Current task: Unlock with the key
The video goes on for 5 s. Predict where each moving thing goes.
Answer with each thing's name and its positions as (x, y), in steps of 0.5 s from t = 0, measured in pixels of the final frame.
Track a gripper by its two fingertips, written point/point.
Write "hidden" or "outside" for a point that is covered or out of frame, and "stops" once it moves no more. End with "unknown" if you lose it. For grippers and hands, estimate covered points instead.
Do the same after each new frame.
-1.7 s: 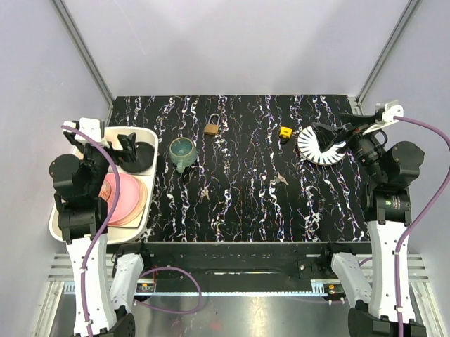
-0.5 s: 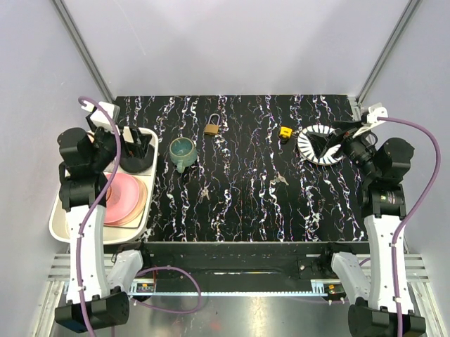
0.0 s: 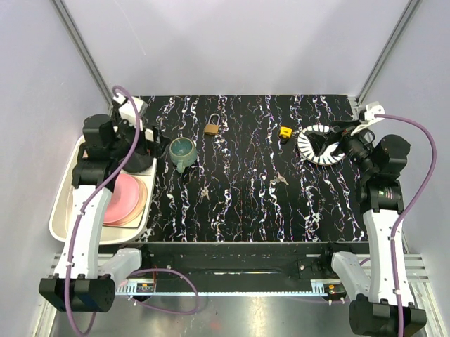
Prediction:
yellow padlock: (285, 134) (285, 134) (285, 134) (285, 134) (285, 134) (284, 134) (280, 135) (274, 135) (269, 136) stops
robot's left gripper: (147, 129)/(170, 139) (161, 130)/(183, 142) (159, 132)/(181, 146) (152, 147)/(175, 161) (150, 151)/(173, 164) (151, 152)/(173, 164) (152, 152)/(174, 164) (154, 153)/(175, 165) stops
robot's right gripper: (308, 131)/(331, 123) (308, 126)/(330, 121) (297, 122)/(317, 119) (283, 111)/(301, 110) (278, 121)/(295, 121) (276, 128)/(292, 128) (273, 134)/(288, 135) (258, 145)/(273, 145) (271, 146)/(288, 140) (269, 131)/(286, 124) (266, 138)/(282, 130)

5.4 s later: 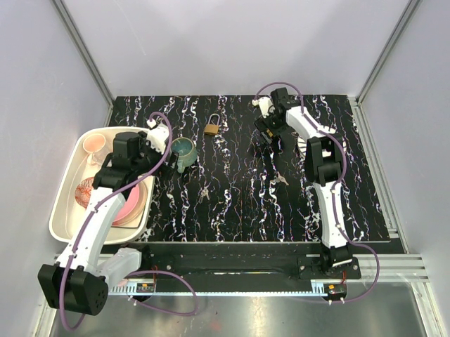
yellow padlock: (269, 135) (269, 137) (268, 144) (257, 151) (244, 158) (239, 160) (237, 160) (236, 160) (236, 160) (236, 157) (238, 156)
robot's left gripper: (156, 154)/(178, 167) (157, 155)/(178, 167) (158, 155)/(179, 168) (166, 158)/(185, 171) (188, 144)/(203, 156) (219, 149)/(226, 154) (231, 152)/(235, 155) (235, 155)/(236, 156) (235, 156)/(236, 156) (230, 154)/(231, 154) (232, 153)/(233, 153)
robot's right gripper: (267, 142)/(280, 131) (268, 141)/(276, 133) (268, 143)/(275, 136) (261, 156)/(268, 147) (244, 166)/(249, 153) (246, 161)/(252, 148) (243, 164)/(248, 151) (241, 166)/(247, 153) (241, 170)/(249, 150) (248, 163)/(260, 139) (246, 166)/(257, 143)

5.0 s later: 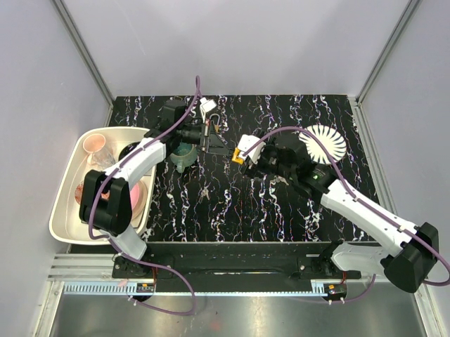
yellow padlock: (238, 157) (238, 154) (238, 154) (238, 152) (239, 153) (239, 154) (241, 161) (242, 165) (242, 170) stops
robot's left gripper: (232, 153)/(232, 153) (233, 151)/(233, 151) (233, 151)/(233, 151) (232, 150)/(232, 150) (231, 151)/(231, 151) (233, 154)/(234, 154) (236, 161)/(237, 161) (237, 165)/(237, 165) stops
robot's right gripper: (246, 166)/(258, 143) (246, 161)/(258, 139) (247, 159)/(260, 137) (250, 155)/(264, 135) (253, 152)/(268, 132) (253, 145)/(270, 126) (253, 143)/(270, 124) (250, 148)/(265, 128) (247, 157)/(260, 136) (246, 163)/(257, 141) (246, 164)/(257, 142)

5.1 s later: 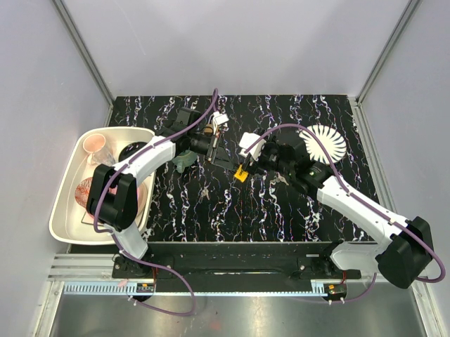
yellow padlock: (242, 173) (242, 172) (242, 167) (241, 161) (227, 159) (217, 163) stops
robot's left gripper: (237, 168)/(237, 168) (236, 169)/(236, 169) (236, 169)/(237, 169) (235, 159)/(235, 159) (220, 157)/(220, 158) (215, 160)/(215, 161) (214, 159)/(217, 162) (208, 155)/(223, 165) (204, 140)/(221, 152) (197, 151)/(214, 162) (192, 149)/(209, 159)
robot's right gripper: (246, 164)/(257, 142) (246, 164)/(257, 142) (246, 164)/(257, 142) (256, 155)/(271, 133) (280, 160)/(297, 141) (284, 164)/(301, 146) (284, 166)/(301, 148) (282, 169)/(297, 150) (283, 182)/(292, 169) (281, 180)/(287, 168) (281, 183)/(285, 174)

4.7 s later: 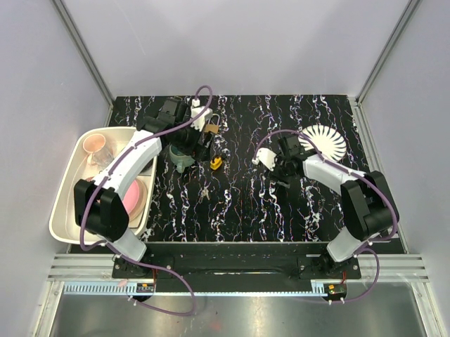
silver keys on a ring: (280, 180) (279, 179) (279, 178) hidden hidden (269, 173) (264, 188) (263, 190) (263, 190) (261, 188) (256, 177)
robot's left gripper: (193, 149)/(210, 160) (193, 152)/(209, 161) (194, 152)/(210, 161) (199, 154)/(213, 162) (222, 155)/(229, 162) (246, 163)/(245, 172) (259, 181)/(255, 189) (263, 193)/(260, 197) (262, 197)/(262, 197) (261, 192)/(261, 193) (252, 176)/(252, 177)
robot's right gripper: (282, 184)/(286, 173) (281, 182)/(284, 173) (281, 179)/(282, 177) (279, 173)/(279, 173) (276, 159)/(276, 159) (270, 172)/(270, 172) (268, 188)/(268, 188) (267, 189)/(267, 189) (267, 189)/(267, 189) (270, 194)/(268, 173) (257, 172)/(261, 162)

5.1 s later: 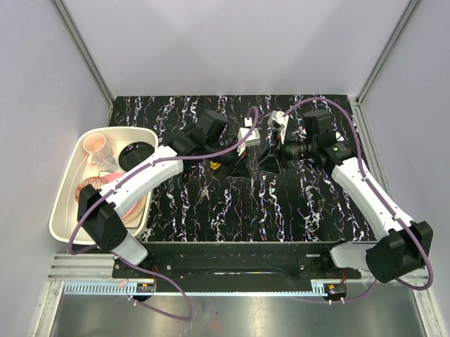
robot's right gripper: (256, 169)/(258, 162) (254, 171)/(255, 168) (254, 172)/(254, 171) (254, 173)/(254, 173) (258, 169)/(258, 169) (257, 171)/(257, 171) (257, 171)/(257, 171) (257, 173)/(257, 173) (258, 173)/(258, 173) (257, 174)/(258, 173) (259, 176)/(262, 167)

